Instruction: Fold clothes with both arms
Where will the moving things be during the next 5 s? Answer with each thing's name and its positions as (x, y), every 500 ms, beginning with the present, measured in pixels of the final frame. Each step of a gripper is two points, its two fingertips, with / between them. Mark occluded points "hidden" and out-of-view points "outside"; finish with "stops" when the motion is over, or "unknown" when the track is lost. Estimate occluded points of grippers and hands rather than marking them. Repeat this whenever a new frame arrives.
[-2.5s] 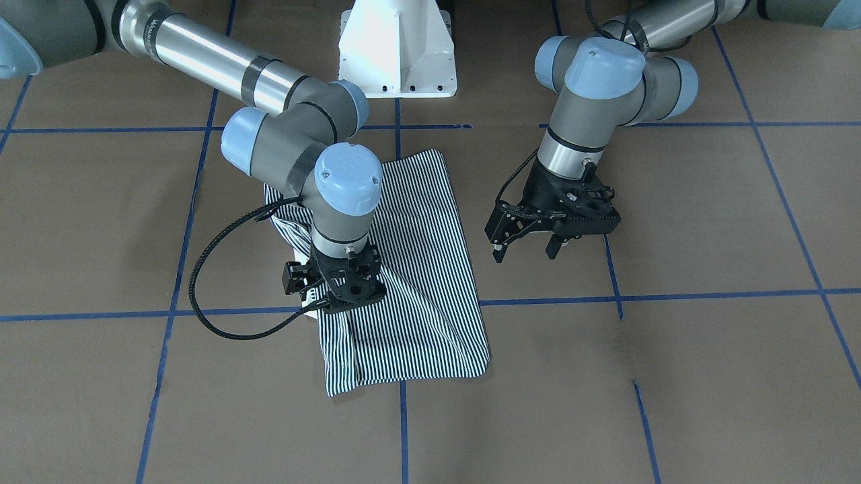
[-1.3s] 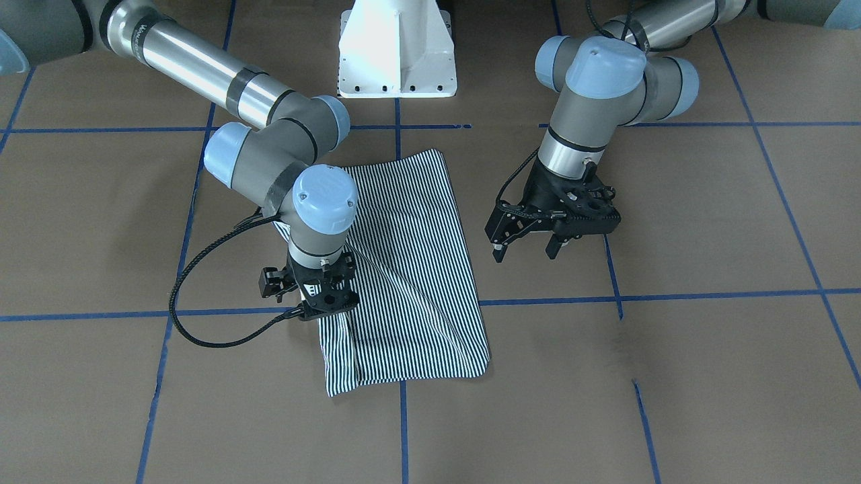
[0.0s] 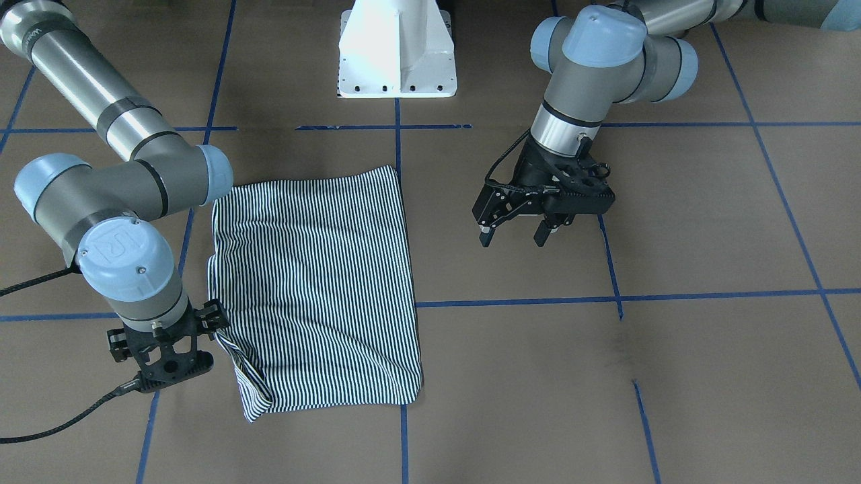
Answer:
robot's left gripper: (535, 244)/(484, 244) (535, 244)/(485, 244) (534, 244)/(483, 243) (533, 244)/(482, 243) (533, 245)/(482, 244) (486, 203)/(443, 208) (427, 180)/(389, 192) (409, 180)/(373, 194) (398, 172)/(365, 185) (395, 174)/(367, 186) (385, 184)/(380, 186)
robot's right gripper: (211, 336)/(152, 355) (278, 354)/(220, 373) (267, 358)/(211, 377) (237, 369)/(179, 386) (156, 407)/(86, 425) (152, 367)/(83, 386) (151, 319)/(88, 327) (152, 309)/(89, 315) (151, 308)/(88, 314) (147, 306)/(84, 312) (141, 305)/(80, 311)

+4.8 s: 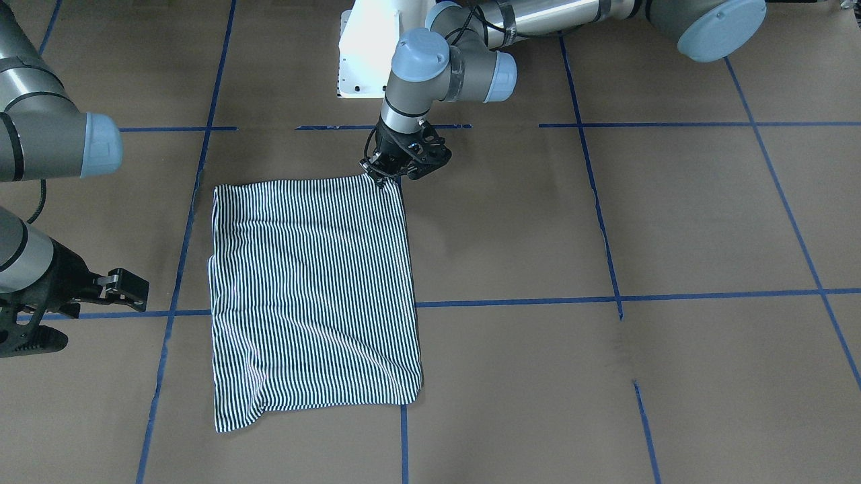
black-and-white striped shirt: (315, 292) (322, 284) (330, 276) (336, 271) (339, 268) (341, 266) stops
robot's left gripper: (389, 180)/(375, 186) (385, 184)/(384, 184) (406, 171)/(404, 172) (423, 166)/(421, 166) (428, 162)/(426, 162) stops
robot's right gripper: (143, 305)/(81, 311) (141, 304)/(79, 310) (164, 276)/(107, 276) (252, 213)/(206, 200) (318, 175)/(282, 154) (332, 173)/(303, 148) (343, 182)/(317, 155) (338, 186)/(314, 158) (334, 186)/(310, 157) (325, 177)/(320, 171) (326, 179)/(317, 168)

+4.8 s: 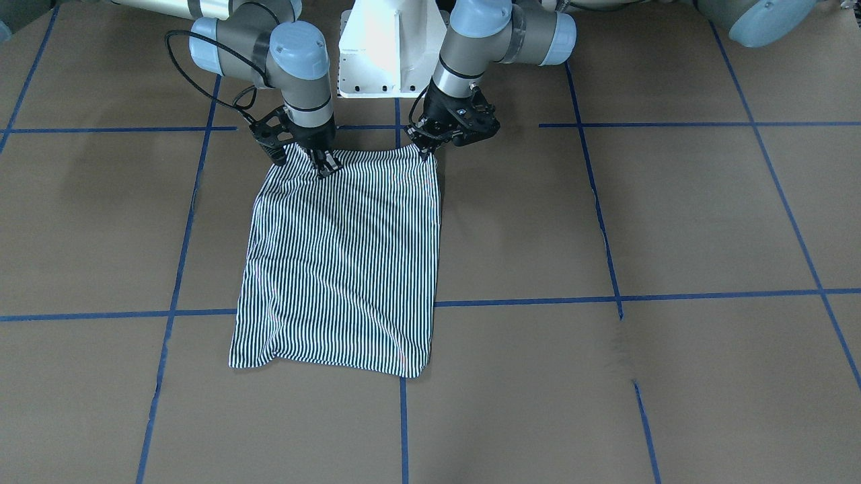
black-and-white striped shirt: (342, 261) (342, 261) (342, 261) (342, 261) (342, 261) (342, 261) (342, 260) (343, 260) (343, 258) (358, 230) (370, 216)
robot's left gripper: (424, 158)/(423, 158) (425, 158)/(423, 159) (425, 159)/(423, 159) (425, 158)/(423, 159) (424, 158)/(422, 159) (424, 158)/(422, 158) (423, 158)/(422, 158) (423, 159)/(422, 159) (422, 154)/(420, 155) (424, 118)/(422, 119) (429, 84)/(427, 84)
robot's right gripper: (324, 177)/(319, 171) (332, 182)/(312, 159) (336, 178)/(312, 149) (336, 177)/(312, 149) (335, 176)/(313, 150) (332, 176)/(315, 155) (325, 168)/(321, 163) (324, 167)/(323, 166) (325, 161)/(325, 160) (334, 141)/(333, 140) (335, 122)/(334, 121)

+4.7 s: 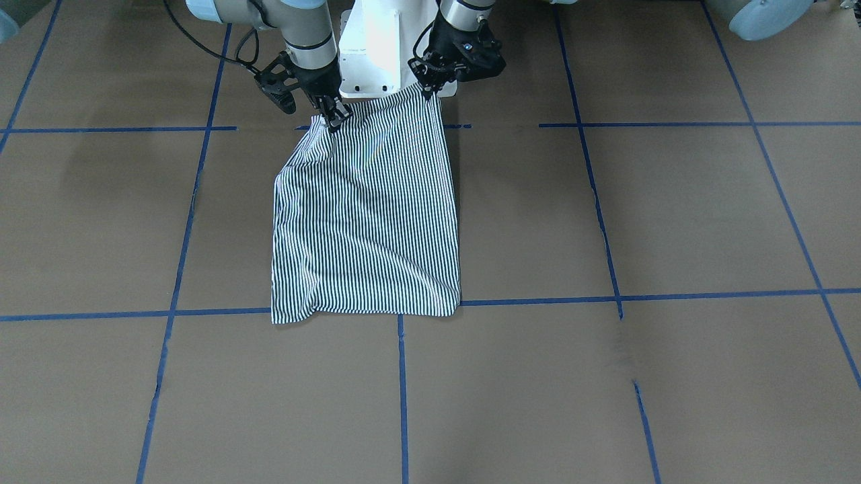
black-and-white striped shirt: (369, 214) (371, 218) (374, 222) (379, 248) (378, 268) (374, 281) stops
robot's left gripper: (427, 99)/(426, 99) (428, 85)/(426, 85) (430, 122)/(428, 122) (448, 223)/(446, 224) (501, 290)/(474, 303) (512, 282)/(474, 298) (553, 263)/(514, 277) (571, 257)/(530, 270) (571, 256)/(530, 269) (567, 254)/(526, 268) (575, 250)/(533, 261)
robot's right gripper: (335, 131)/(334, 130) (336, 123)/(335, 123) (337, 146)/(335, 145) (342, 254)/(341, 253) (327, 345)/(303, 331) (327, 355)/(280, 333) (359, 336)/(306, 327) (359, 315)/(308, 318) (336, 315)/(287, 324) (263, 354)/(207, 370) (208, 367)/(144, 389)

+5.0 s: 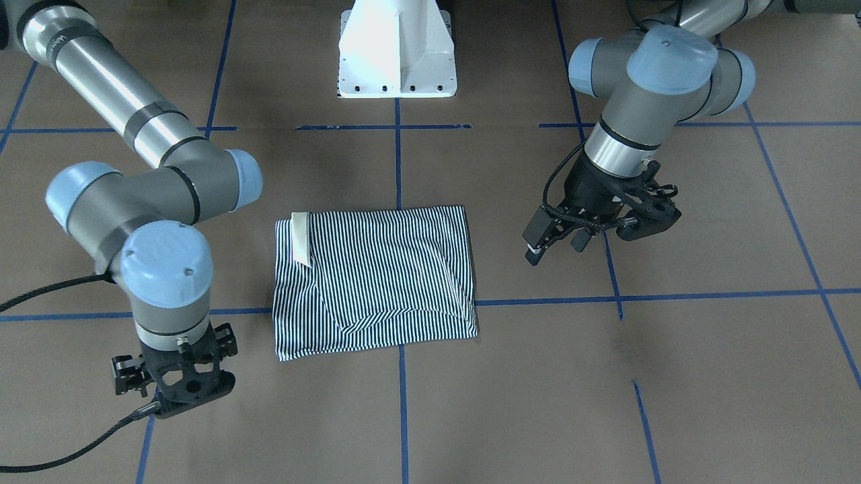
robot's left gripper: (574, 250)/(531, 261) (673, 243)/(626, 246) (840, 231)/(781, 226) outside outside outside outside outside outside outside outside
robot's right gripper: (211, 368)/(147, 390) (102, 342)/(29, 361) outside outside outside outside outside outside outside outside outside

